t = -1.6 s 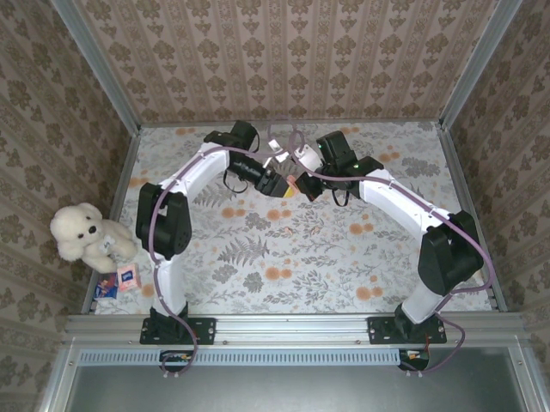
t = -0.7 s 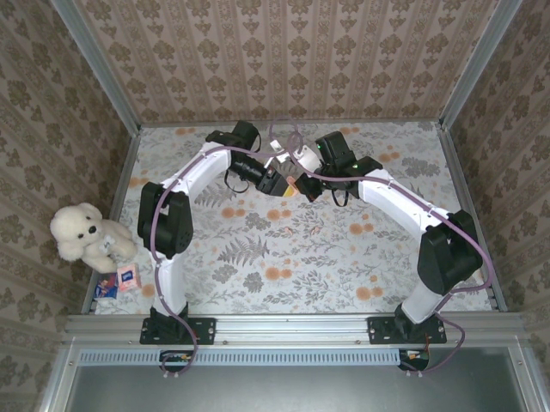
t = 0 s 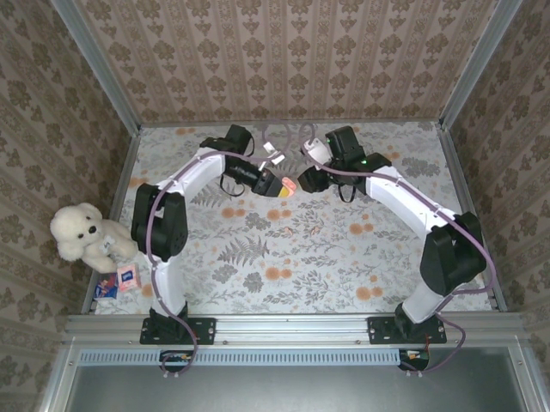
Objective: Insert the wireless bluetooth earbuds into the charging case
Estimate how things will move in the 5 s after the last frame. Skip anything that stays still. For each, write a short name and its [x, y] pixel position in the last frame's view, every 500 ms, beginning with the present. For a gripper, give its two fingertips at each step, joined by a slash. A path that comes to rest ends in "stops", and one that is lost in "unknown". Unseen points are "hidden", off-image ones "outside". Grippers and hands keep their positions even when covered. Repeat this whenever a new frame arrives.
pink charging case: [289, 185] [274, 176] [260, 166] [245, 155] [232, 148] stops
robot's left gripper: [285, 193]/[287, 194] [275, 184]/[277, 187] [259, 174]/[263, 178] [248, 158]/[253, 160] [233, 152]/[238, 154] stops
robot's right gripper: [300, 181]/[309, 175] [315, 176]/[330, 174] [303, 203]/[319, 202] [287, 228]/[299, 223] [284, 232]/[293, 228] [284, 235]/[292, 230] [285, 231]/[290, 228] [287, 230]/[289, 228] [291, 235]/[293, 234] [286, 245]/[297, 240] [283, 241]/[295, 236]

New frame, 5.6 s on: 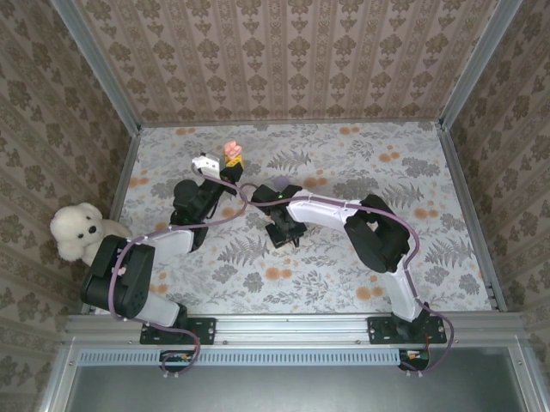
pink charging case: [232, 150] [232, 150] [232, 150] [232, 150] [232, 150] [242, 155] [266, 162] [284, 162] [290, 161] stops
robot's left gripper: [234, 154]/[239, 156] [234, 154]/[239, 156] [234, 154]/[239, 156] [234, 154]/[239, 156] [234, 154]/[239, 156] [239, 156]/[244, 159] [271, 172]/[275, 176] [286, 166]/[289, 170] [293, 166]/[295, 171] stops
robot's right gripper: [281, 243]/[292, 237] [284, 244]/[293, 239] [284, 244]/[291, 241] [286, 244]/[290, 242] [292, 236]/[296, 234] [303, 195]/[307, 194] [303, 152]/[308, 151] [295, 155]/[299, 154] [292, 155]/[296, 154] stops

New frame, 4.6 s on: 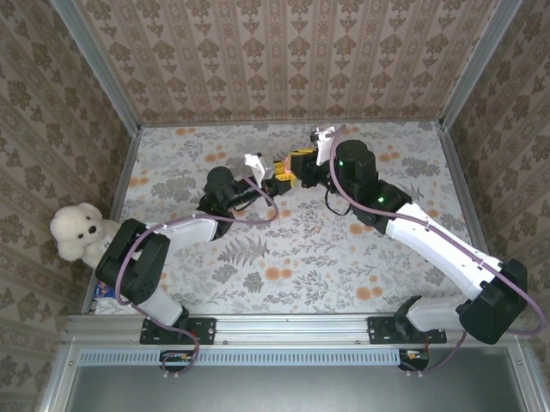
pink charging case: [292, 163] [292, 163] [293, 164] [293, 164] [293, 164] [293, 164] [293, 163] [284, 161] [279, 165] [276, 164] [275, 163]
pink earbud: hidden hidden hidden hidden hidden hidden [293, 167] [285, 165] [280, 168] [277, 168] [276, 167]
robot's left gripper: [294, 169]/[297, 174] [296, 169]/[298, 174] [296, 170]/[298, 175] [296, 170]/[298, 175] [296, 170]/[298, 175] [295, 169]/[297, 174] [294, 169]/[297, 174] [286, 166]/[289, 171] [280, 169]/[284, 173] [276, 168]/[280, 173] [275, 167]/[279, 172]
robot's right gripper: [291, 155]/[295, 154] [289, 157]/[293, 155] [290, 159]/[294, 157] [292, 160]/[296, 158] [292, 163]/[296, 162] [284, 168]/[293, 164] [305, 153]/[327, 149] [326, 194]/[345, 202] [317, 223]/[332, 231] [308, 226]/[321, 233] [310, 230]/[320, 232]

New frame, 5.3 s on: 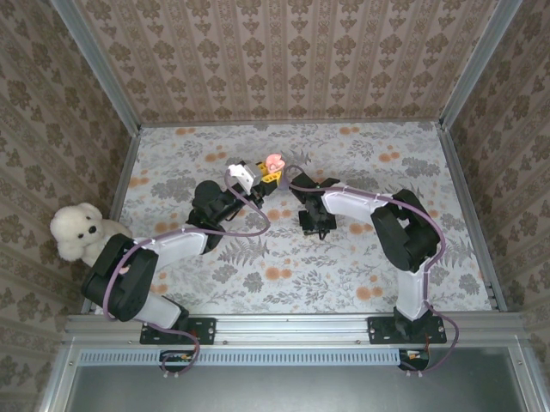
pink charging case: [275, 163] [274, 162] [274, 162] [273, 161] [273, 161] [273, 161] [274, 161] [276, 161] [284, 163] [297, 158] [297, 157]
pink earbud: [276, 167] [275, 166] [275, 165] [274, 165] [274, 164] [274, 164] [274, 164] [277, 165] [285, 166] [297, 161] [297, 161]
robot's left gripper: [275, 167]/[279, 171] [275, 167]/[279, 171] [275, 167]/[279, 171] [274, 166]/[278, 170] [274, 165]/[278, 169] [274, 165]/[278, 169] [274, 165]/[278, 169] [275, 165]/[279, 170] [286, 167]/[289, 172] [297, 162]/[300, 167] [299, 159]/[302, 165]
robot's right gripper: [310, 232]/[318, 232] [303, 230]/[315, 229] [303, 228]/[314, 227] [307, 231]/[316, 228] [307, 231]/[316, 228] [308, 229]/[314, 227] [310, 228]/[314, 227] [314, 191]/[318, 191] [324, 145]/[329, 145] [316, 141]/[320, 141] [307, 145]/[311, 144]

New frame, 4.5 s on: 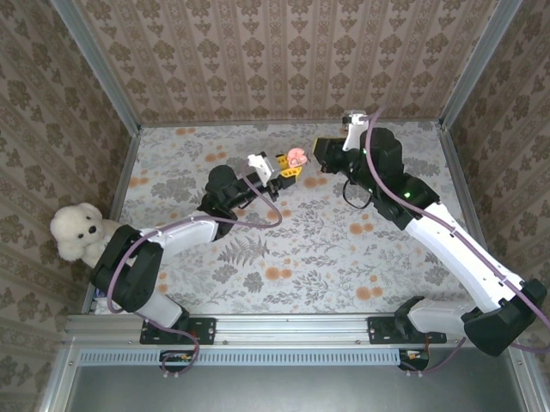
pink charging case: [297, 158] [297, 157] [297, 157] [297, 156] [297, 157] [297, 158] [298, 160] [298, 166] [299, 171] [301, 188] [302, 206]
robot's left gripper: [297, 162]/[300, 167] [299, 159]/[302, 165] [299, 160]/[302, 166] [299, 161]/[302, 166] [299, 161]/[302, 166] [298, 162]/[301, 167] [299, 162]/[301, 167] [298, 165]/[301, 171] [300, 171]/[302, 176] [303, 170]/[306, 173] [301, 210]/[305, 209]
robot's right gripper: [316, 141]/[320, 141] [307, 145]/[311, 144] [301, 149]/[305, 149] [301, 151]/[305, 150] [300, 154]/[304, 154] [296, 157]/[305, 155] [300, 147]/[320, 146] [292, 133]/[311, 134] [301, 159]/[316, 159] [334, 174]/[352, 180] [335, 180]/[353, 187]

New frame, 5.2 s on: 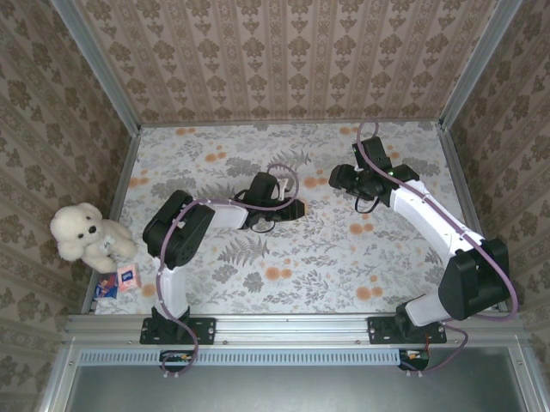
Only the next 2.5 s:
robot's left gripper: [300, 212]/[305, 212] [281, 211]/[304, 209] [217, 168]/[249, 173] [151, 186]/[184, 184] [169, 199]/[199, 200] [167, 196]/[196, 196]
robot's right gripper: [335, 180]/[353, 187] [332, 177]/[359, 188] [362, 171]/[394, 180] [388, 182]/[418, 191] [372, 197]/[402, 199] [368, 191]/[397, 191]

